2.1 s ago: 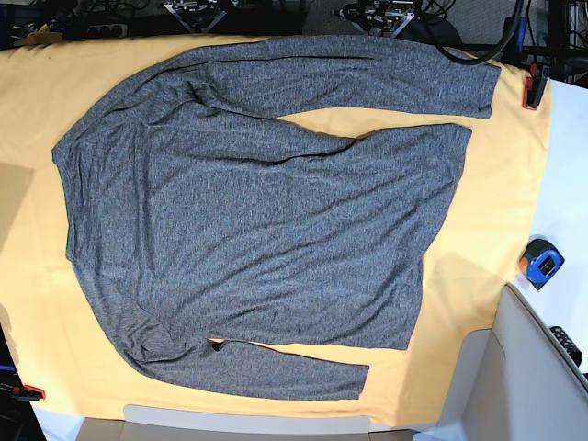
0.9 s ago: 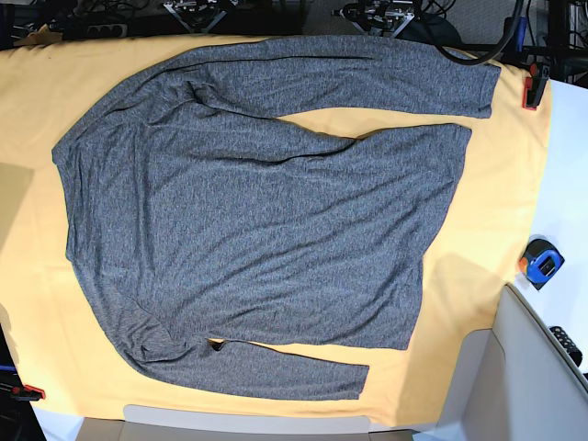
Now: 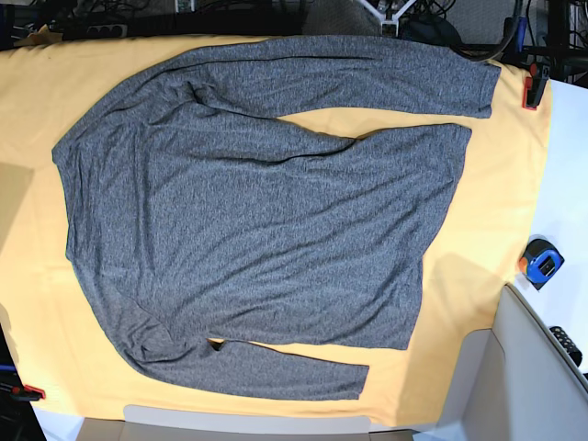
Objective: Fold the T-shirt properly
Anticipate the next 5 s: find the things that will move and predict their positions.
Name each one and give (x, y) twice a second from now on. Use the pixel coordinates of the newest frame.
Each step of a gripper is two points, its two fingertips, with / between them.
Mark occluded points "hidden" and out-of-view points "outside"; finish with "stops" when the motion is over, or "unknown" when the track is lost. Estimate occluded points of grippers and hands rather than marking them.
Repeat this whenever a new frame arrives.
robot's left gripper: (379, 1)/(378, 1) outside outside (444, 22)/(434, 18) (446, 36)/(436, 32) (447, 36)/(436, 31) (447, 41)/(436, 37) (485, 71)/(473, 69) (528, 90)/(517, 90) (493, 73)/(482, 69) (507, 91)/(497, 89)
robot's right gripper: outside outside (160, 15)/(159, 15) (178, 57)/(164, 54) (184, 72)/(178, 63) (175, 59)/(169, 49) (179, 71)/(173, 61) (185, 70)/(185, 70) stops

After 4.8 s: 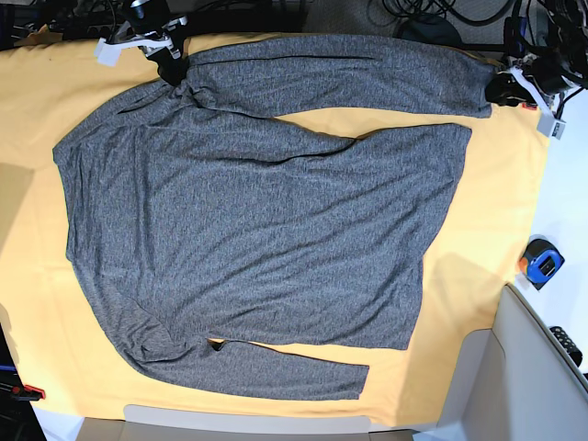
grey long-sleeved T-shirt: (255, 212) (255, 212) (255, 212) (255, 212) (254, 213) (254, 214) (253, 220) (250, 234) (249, 243) stops
robot's left gripper: (501, 88)/(490, 85) (504, 90)/(494, 89) (484, 86)/(473, 83) (483, 85)/(473, 82) (457, 80)/(456, 80) (476, 100)/(475, 99) (483, 124)/(482, 123) (486, 191)/(484, 190) (485, 197)/(484, 197) (474, 191)/(469, 189) (475, 186)/(465, 181)
robot's right gripper: (186, 71)/(186, 70) (187, 71)/(187, 71) (187, 72)/(187, 72) (188, 74)/(187, 74) (188, 74)/(187, 73) (187, 75)/(187, 75) (185, 97)/(184, 96) (178, 158)/(177, 157) (150, 158)/(150, 158) (147, 152)/(146, 151) (142, 166)/(134, 158)

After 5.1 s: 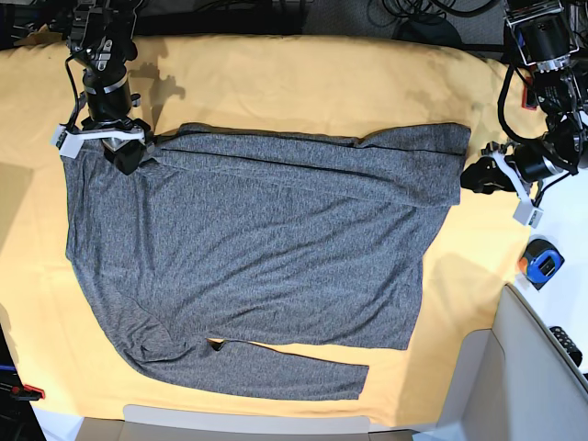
robot's left gripper: (474, 179)/(464, 175) (474, 179)/(464, 175) (472, 176)/(462, 172) (473, 175)/(462, 171) (480, 147)/(471, 146) (472, 146)/(463, 145) (454, 148)/(445, 148) (470, 142)/(460, 141) (440, 142)/(430, 139) (443, 141)/(442, 141) (456, 151)/(455, 150)
robot's right gripper: (143, 164)/(135, 157) (122, 157)/(111, 143) (87, 140)/(87, 122) (97, 162)/(97, 144) (105, 152)/(105, 151) (105, 152)/(105, 151) (105, 151)/(105, 150) stops

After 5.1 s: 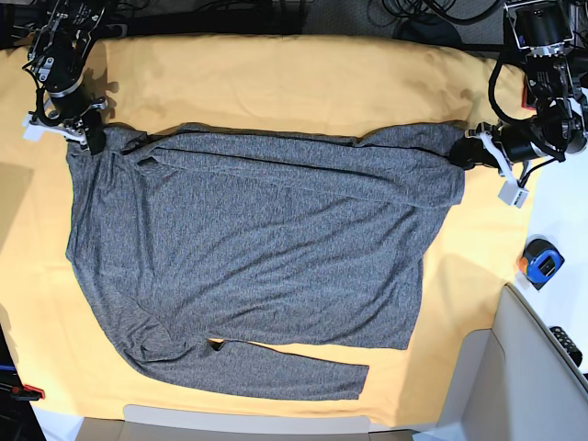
grey long-sleeved T-shirt: (248, 243) (248, 243) (247, 246) (243, 256) (241, 268) stops
robot's left gripper: (454, 153)/(452, 152) (452, 160)/(451, 159) (454, 179)/(452, 179) (443, 238)/(442, 238) (450, 223)/(449, 224) (458, 217)/(452, 218) (466, 200)/(456, 200) (471, 197)/(460, 196) (471, 196)/(460, 195) (470, 193)/(459, 192) (451, 190)/(441, 189)
robot's right gripper: (103, 148)/(103, 147) (96, 152)/(95, 151) (91, 160)/(90, 159) (79, 188)/(78, 187) (59, 172)/(58, 171) (71, 182)/(69, 180) (75, 188)/(65, 172) (84, 193)/(82, 175) (103, 191)/(103, 174) (106, 204)/(105, 186) (106, 201)/(105, 183)

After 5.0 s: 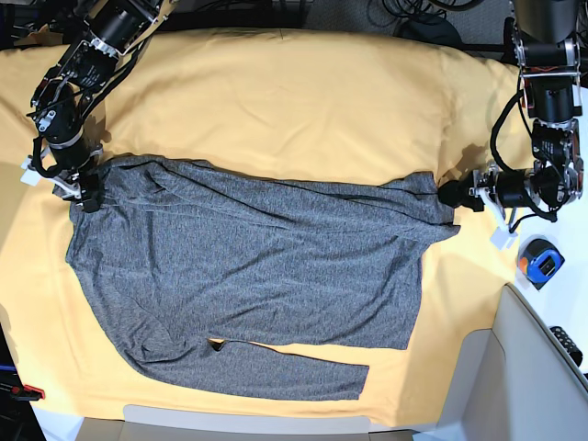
grey long-sleeved T-shirt: (243, 266) (243, 266) (243, 266) (243, 266) (243, 266) (243, 266) (249, 237) (256, 208) (259, 190) (259, 184) (259, 182)
robot's left gripper: (452, 189)/(442, 189) (460, 176)/(453, 177) (430, 174)/(423, 177) (427, 197)/(420, 203) (432, 202)/(425, 209) (423, 203)/(422, 204) (454, 168)/(453, 169) (472, 121)/(472, 122) (465, 89)/(464, 90) (463, 81)/(462, 82) (463, 80)/(462, 81)
robot's right gripper: (106, 201)/(105, 183) (107, 199)/(106, 182) (107, 199)/(106, 181) (108, 196)/(106, 179) (107, 196)/(106, 179) (107, 183)/(107, 180) (102, 161)/(101, 159) (94, 115)/(93, 113) (95, 83)/(94, 81) (95, 80)/(94, 78) (101, 80)/(98, 72)

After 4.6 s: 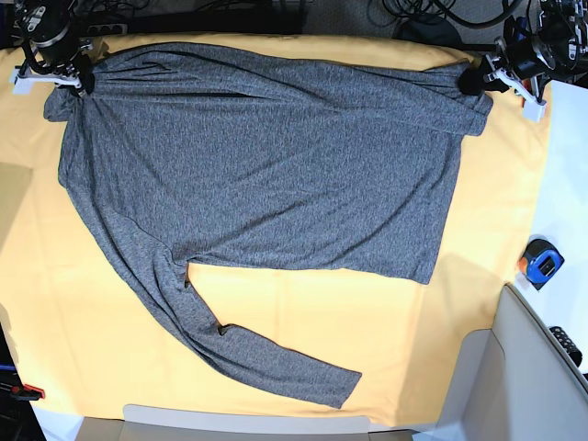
robot's left gripper: (463, 81)/(462, 81) (464, 80)/(461, 81) (465, 81)/(461, 83) (512, 103)/(507, 104) (512, 199)/(502, 198) (486, 211)/(476, 211) (486, 208)/(476, 209) (482, 208)/(473, 209) (465, 259)/(455, 264) (438, 258)/(426, 263) (416, 261)/(404, 264)
robot's right gripper: (96, 78)/(95, 77) (102, 84)/(98, 71) (106, 60)/(100, 46) (68, 40)/(61, 23) (56, 172)/(50, 156) (98, 271)/(79, 258) (127, 244)/(106, 237) (144, 231)/(130, 230) (140, 223)/(138, 223) stops

